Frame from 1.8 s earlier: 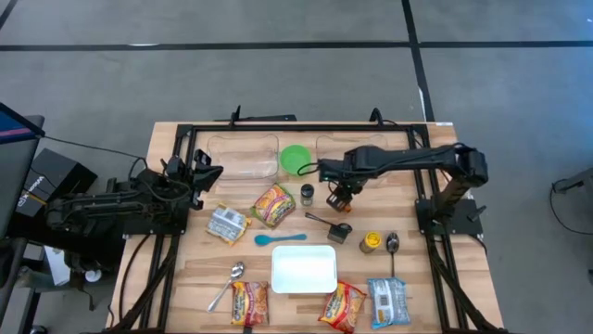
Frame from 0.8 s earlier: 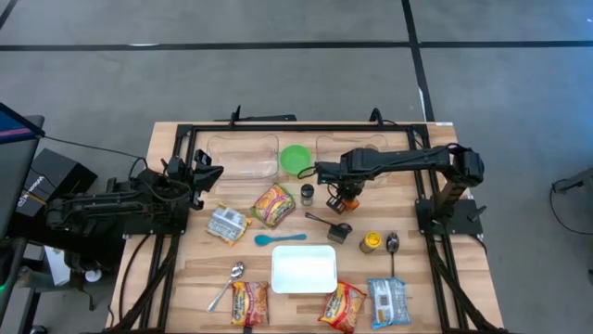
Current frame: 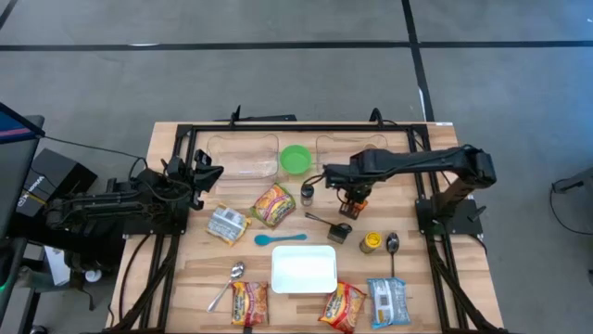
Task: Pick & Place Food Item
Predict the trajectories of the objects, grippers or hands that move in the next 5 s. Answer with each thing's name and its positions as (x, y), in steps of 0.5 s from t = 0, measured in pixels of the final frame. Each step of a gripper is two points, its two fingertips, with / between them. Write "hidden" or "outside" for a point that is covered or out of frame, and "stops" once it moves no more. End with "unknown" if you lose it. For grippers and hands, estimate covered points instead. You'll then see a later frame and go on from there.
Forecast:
orange bottle: (358, 201) (355, 191) (359, 166) (358, 153) (350, 150) (347, 150) (341, 151) (342, 151) stops
robot's right gripper: (354, 196)/(354, 195) (361, 183)/(361, 183) (367, 161)/(367, 161) (365, 146)/(365, 146) (356, 144)/(356, 144) (350, 145)/(350, 145) (345, 144)/(345, 144) (344, 143)/(344, 143) (345, 143)/(345, 143) stops

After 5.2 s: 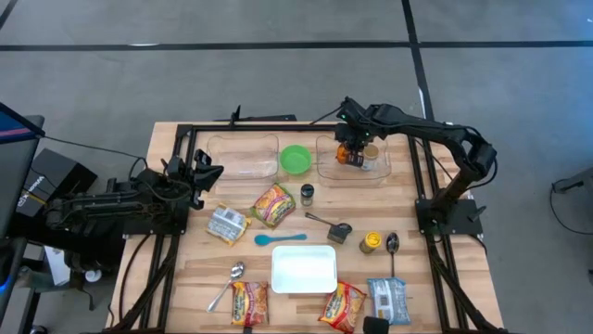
robot's left gripper: (224, 167)/(223, 169) (224, 167)/(223, 169) (224, 167)/(223, 169) (224, 167)/(223, 169) (224, 167)/(223, 169) (224, 167)/(223, 169) (224, 167)/(223, 169) (224, 167)/(223, 169) (224, 168)/(223, 169) (227, 169)/(227, 170) (248, 179)/(248, 181)
robot's right gripper: (348, 146)/(348, 146) (348, 147)/(348, 145) (348, 148)/(349, 144) (351, 143)/(352, 138) (357, 138)/(359, 134) (353, 150)/(354, 148) (353, 160)/(353, 159) (351, 163)/(351, 163) (353, 171)/(353, 170) (355, 170)/(355, 170) (352, 176)/(352, 175)

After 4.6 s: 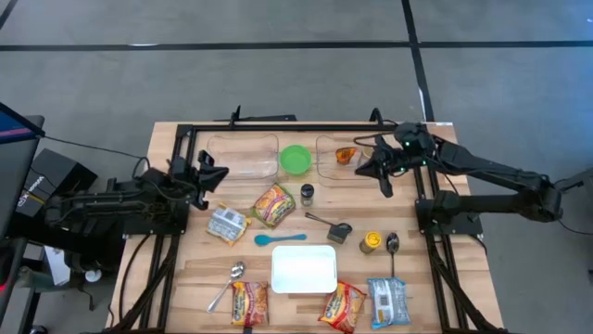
robot's left gripper: (229, 169)/(229, 170) (252, 183)/(252, 185) (251, 195)/(252, 196) (217, 211)/(218, 211) (212, 220)/(213, 220) (211, 225)/(211, 226) (210, 227)/(211, 228) (213, 228)/(213, 229) (213, 225)/(215, 233) (204, 221)/(207, 232) (211, 223)/(214, 233)

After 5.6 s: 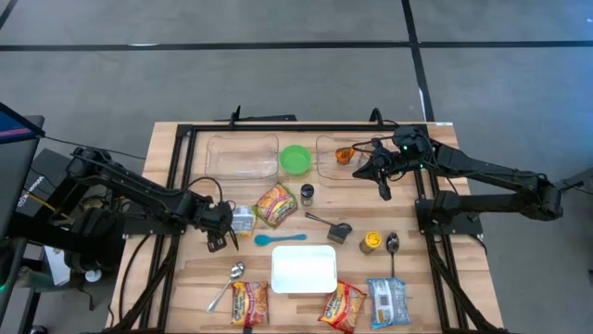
silver and yellow snack packet: (238, 219) (239, 218) (239, 217) (240, 216) (238, 216) (238, 216) (238, 215) (237, 215) (242, 213) (244, 213) (241, 191)
robot's left gripper: (220, 225)/(223, 234) (220, 220)/(225, 234) (220, 219)/(225, 234) (218, 215)/(224, 230) (216, 215)/(221, 229) (218, 218)/(222, 228) (219, 220)/(221, 225) (220, 222)/(220, 223) (225, 223)/(225, 223) (232, 221)/(232, 221) (238, 207)/(238, 207)

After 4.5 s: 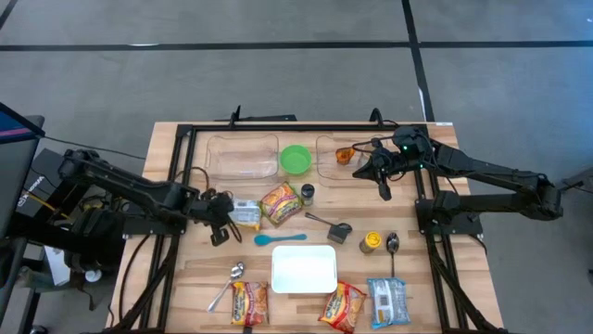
silver and yellow snack packet: (244, 213) (241, 191) (239, 169) (234, 154) (226, 143) (221, 145) (219, 149) (220, 152) stops
robot's left gripper: (232, 221)/(232, 221) (238, 207)/(238, 207) (240, 171)/(240, 171) (227, 147)/(227, 148) (224, 142)/(224, 142) (219, 145)/(219, 145) (216, 150)/(216, 150) (218, 153)/(218, 153) (219, 154)/(220, 155) (218, 154)/(223, 156) (218, 154)/(226, 158)

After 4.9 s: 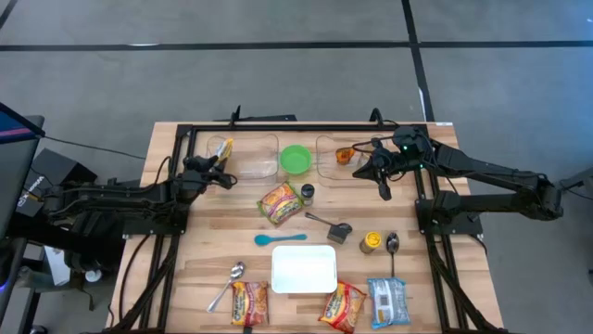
silver and yellow snack packet: (222, 154) (223, 155) (225, 155) (225, 156) (224, 156) (221, 153) (228, 161) (233, 167) stops
robot's left gripper: (219, 155)/(225, 157) (220, 154)/(229, 158) (222, 154)/(230, 158) (223, 154)/(230, 158) (218, 152)/(226, 156) (212, 145)/(220, 148) (216, 146)/(224, 151) (233, 152)/(238, 158) (245, 193)/(242, 202) (251, 200)/(253, 209) (259, 201)/(261, 210)

